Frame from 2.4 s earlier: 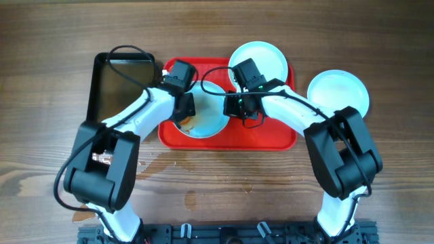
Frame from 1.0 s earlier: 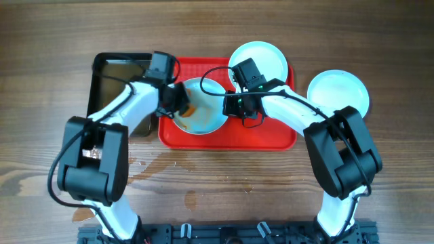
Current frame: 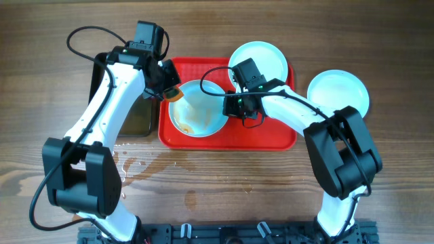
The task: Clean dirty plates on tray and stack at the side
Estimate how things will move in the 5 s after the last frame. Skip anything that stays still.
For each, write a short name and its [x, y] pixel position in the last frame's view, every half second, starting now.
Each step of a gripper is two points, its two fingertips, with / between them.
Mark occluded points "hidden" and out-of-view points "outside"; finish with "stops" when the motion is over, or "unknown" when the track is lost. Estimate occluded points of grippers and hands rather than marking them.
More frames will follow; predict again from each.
light blue plate: [199, 108] [202, 107] [203, 105] [244, 88] [264, 69] [218, 95] [205, 100] [205, 100] [205, 103] [205, 105] [205, 99]
orange and green sponge: [172, 94] [171, 92] [171, 91] [171, 89] [171, 89] [172, 89] [197, 112] [196, 114] [194, 118] [194, 120] [193, 113]
robot's left gripper: [170, 86]/[170, 86] [168, 84]/[168, 84] [168, 84]/[168, 84] [168, 82]/[168, 82] [168, 82]/[168, 82] [169, 82]/[169, 82] [195, 107]/[195, 107] [186, 110]/[186, 110] [178, 86]/[178, 86] [196, 119]/[196, 119] [187, 102]/[187, 102]
robot's right gripper: [227, 111]/[227, 111] [228, 109]/[233, 110] [227, 107]/[227, 107] [278, 85]/[278, 85] [287, 75]/[287, 75] [245, 90]/[245, 90] [234, 100]/[234, 100] [232, 102]/[232, 102] stops

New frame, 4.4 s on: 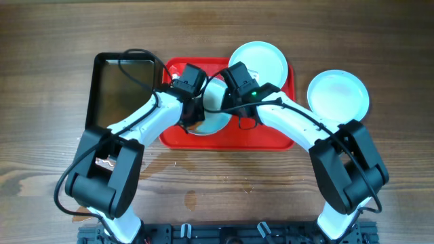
light blue plate: [205, 106] [205, 98] [203, 102] [202, 99] [200, 104] [238, 81] [269, 70] [302, 85] [335, 98] stops
light blue plate: [258, 70] [258, 70] [258, 70] [258, 70] [258, 70] [258, 70] [258, 70] [258, 70] [258, 70] [258, 70] [240, 94]
orange and green sponge: [194, 122] [194, 114] [188, 108] [171, 100] [161, 95] [161, 94] [161, 93] stops
robot's left gripper: [190, 116]/[190, 116] [190, 106]/[190, 106] [182, 91]/[182, 91] [161, 87]/[161, 87] [153, 88]/[153, 88] [154, 86]/[154, 86] [154, 85]/[154, 85] [154, 86]/[154, 85] [154, 84]/[154, 84] [154, 84]/[154, 84] [159, 85]/[159, 85]
robot's right gripper: [233, 104]/[233, 104] [233, 104]/[233, 104] [233, 104]/[233, 104] [229, 102]/[234, 104] [229, 107]/[229, 107] [284, 80]/[284, 80] [287, 74]/[287, 75] [362, 92]/[362, 92] [351, 99]/[363, 110] [273, 74]/[290, 82] [262, 111]/[265, 112]

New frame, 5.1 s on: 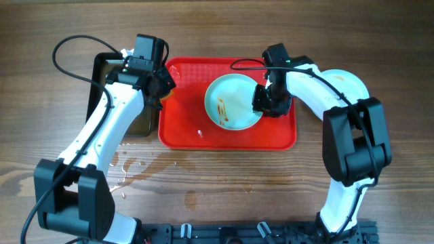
light blue plate: [234, 102] [234, 102] [219, 105] [214, 107] [211, 110] [211, 97] [212, 103] [211, 108] [209, 109] [230, 113] [267, 129]
orange and green sponge: [165, 92] [165, 92] [165, 92] [179, 102] [195, 114] [204, 103] [211, 114] [206, 118] [196, 110] [186, 92] [179, 87]
robot's left gripper: [159, 85]/[159, 85] [159, 85]/[159, 85] [160, 85]/[160, 85] [172, 86]/[172, 86] [196, 109]/[196, 109] [201, 101]/[201, 101] [206, 111]/[207, 111] [198, 90]/[198, 90] [206, 117]/[206, 117] [177, 86]/[177, 86] [173, 83]/[173, 83]
robot's right gripper: [255, 110]/[265, 114] [253, 94]/[262, 95] [239, 106]/[247, 107] [239, 108]/[239, 108] [238, 108]/[238, 108] [237, 106]/[238, 106] [239, 107]/[239, 107] [238, 105]/[238, 106] [236, 108]/[236, 108] [249, 99]/[249, 99] [294, 68]/[294, 68]

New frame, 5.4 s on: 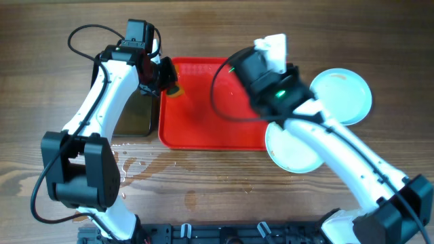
light blue plate: [296, 142] [313, 153] [313, 153] [303, 147] [278, 133] [254, 119] [249, 114] [263, 100] [260, 100] [245, 98] [230, 96]
robot's right gripper: [279, 70]/[292, 69] [273, 126]/[287, 128] [278, 132]/[291, 134] [282, 140]/[283, 140] [217, 116]/[230, 115] [261, 99]/[280, 99] [274, 114]/[274, 114] [284, 89]/[299, 90] [273, 122]/[283, 124] [257, 102]/[274, 105] [253, 103]/[258, 104]

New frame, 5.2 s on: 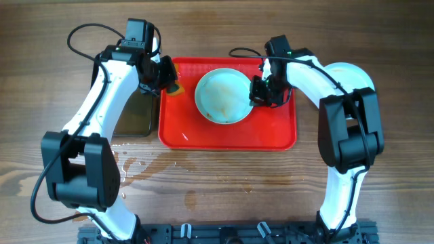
light blue plate: [224, 96] [244, 89] [244, 89] [241, 89] [249, 77] [336, 71] [341, 85] [343, 91] stops
orange and green sponge: [174, 83] [174, 82] [174, 82] [174, 82] [174, 82] [174, 82] [169, 85] [130, 89] [129, 100] stops
robot's left gripper: [172, 81]/[172, 81] [172, 80]/[173, 80] [172, 80]/[173, 80] [172, 80]/[173, 80] [172, 80]/[173, 80] [172, 80]/[173, 80] [172, 80]/[172, 80] [124, 84]/[126, 84] [118, 92]/[131, 85] [98, 68]/[133, 52] [98, 68]/[133, 53]
robot's right gripper: [251, 104]/[252, 104] [300, 70]/[300, 70] [270, 86]/[284, 91] [260, 84]/[270, 88] [265, 90]/[266, 90] [365, 92]/[365, 92] [365, 103]/[375, 113] [304, 63]/[323, 71] [282, 68]/[304, 74] [313, 44]/[347, 54] [328, 57]/[369, 64]

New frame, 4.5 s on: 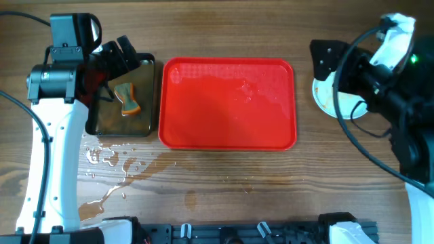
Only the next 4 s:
robot's left gripper: [98, 68]/[133, 52] [98, 68]/[133, 53] [98, 68]/[133, 53] [98, 68]/[133, 53] [98, 68]/[133, 53] [86, 66]/[124, 52] [101, 128]/[135, 122] [103, 132]/[137, 126] [103, 132]/[137, 126]
robot's right gripper: [313, 44]/[347, 54] [328, 57]/[369, 64] [310, 121]/[347, 119] [305, 125]/[340, 123] stops

